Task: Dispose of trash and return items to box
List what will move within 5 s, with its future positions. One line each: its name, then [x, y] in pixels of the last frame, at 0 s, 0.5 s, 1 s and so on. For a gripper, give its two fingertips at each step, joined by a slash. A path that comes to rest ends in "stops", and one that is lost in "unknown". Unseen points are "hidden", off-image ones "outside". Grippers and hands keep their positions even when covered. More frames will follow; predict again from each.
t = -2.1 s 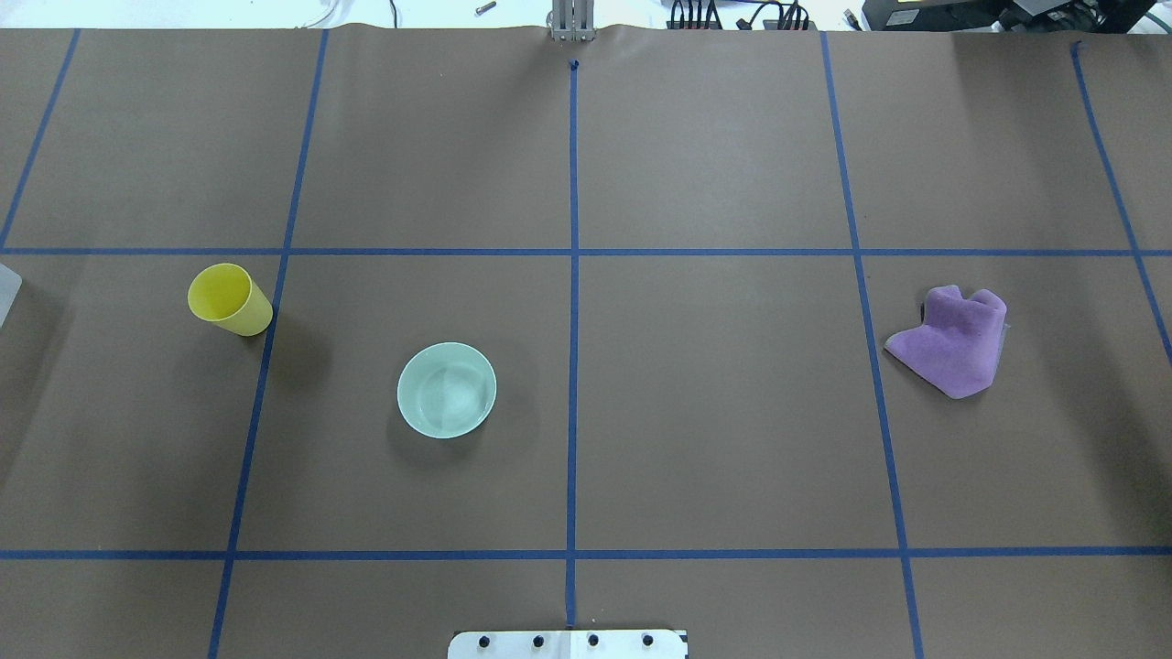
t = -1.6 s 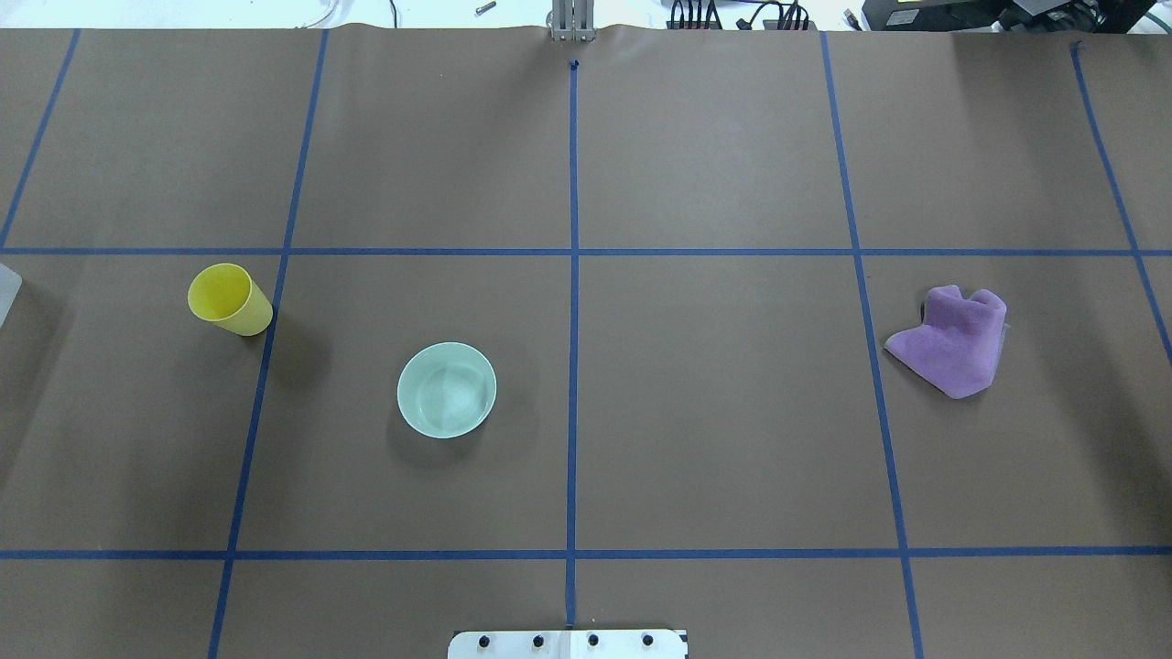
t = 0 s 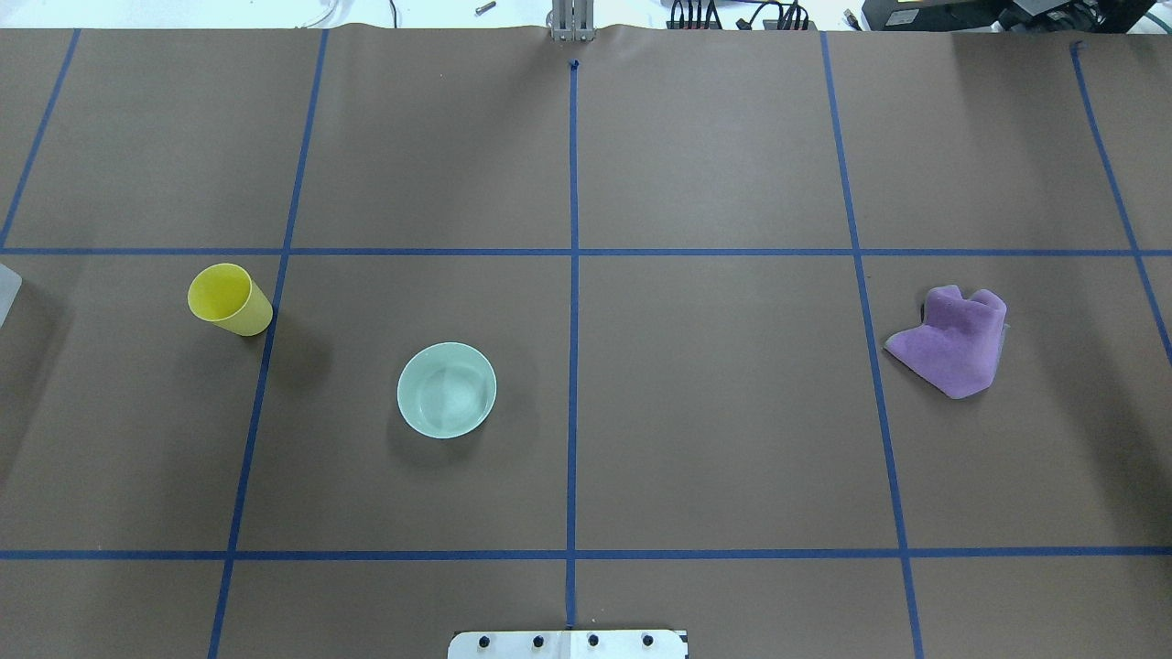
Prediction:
robot's left gripper: outside outside/[71, 236] [110, 243]/[181, 246] [151, 267]/[219, 270] [173, 281]/[232, 282] [210, 293]/[220, 293] [137, 253]/[139, 253] outside outside outside outside

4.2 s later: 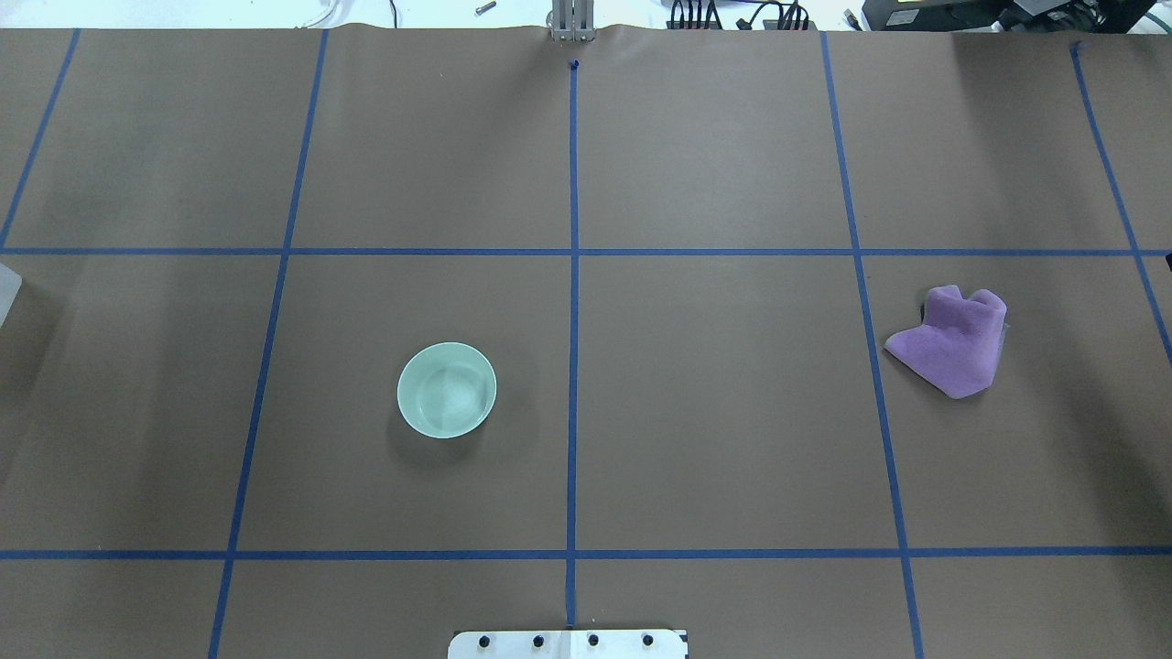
robot's left gripper: outside outside outside outside outside outside outside [64, 299]/[132, 291] [255, 383]/[324, 373] [341, 397]/[411, 387] [374, 399]/[437, 390]
robot's right gripper: outside outside outside outside outside outside outside outside [1153, 258]/outside [1139, 261]/outside [1131, 266]/outside

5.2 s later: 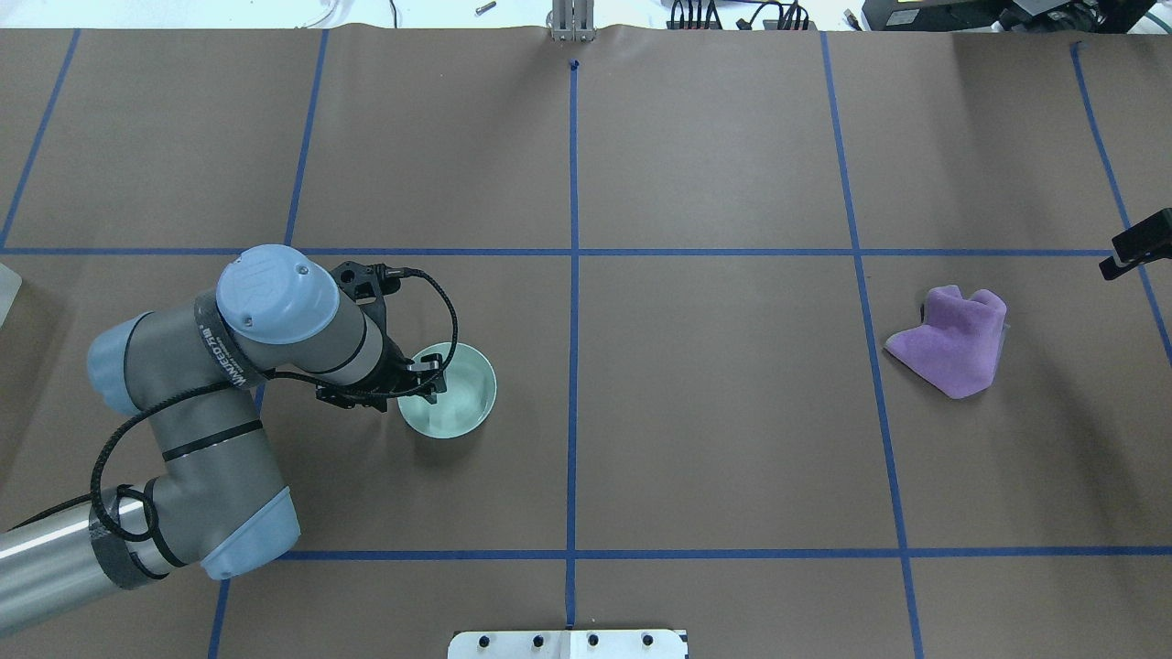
pale green bowl: [447, 390] [433, 366] [349, 336] [109, 292] [6, 282] hidden hidden hidden hidden hidden hidden
purple cloth: [952, 341] [952, 341] [952, 341] [952, 341] [952, 341] [952, 341] [957, 327] [1001, 293] [1136, 271] hidden hidden
robot's left gripper: [382, 401]/[434, 393] [403, 398]/[420, 396] [329, 340]/[330, 340] [73, 293]/[74, 293] outside outside outside outside outside outside outside
robot's right gripper: [1130, 266]/outside [1130, 266]/outside [1120, 270]/outside [1033, 282]/[1107, 279] [971, 305]/[1043, 305] [976, 316]/[1024, 316] [1006, 296]/[1009, 296] [1060, 255]/[1063, 256] outside outside outside

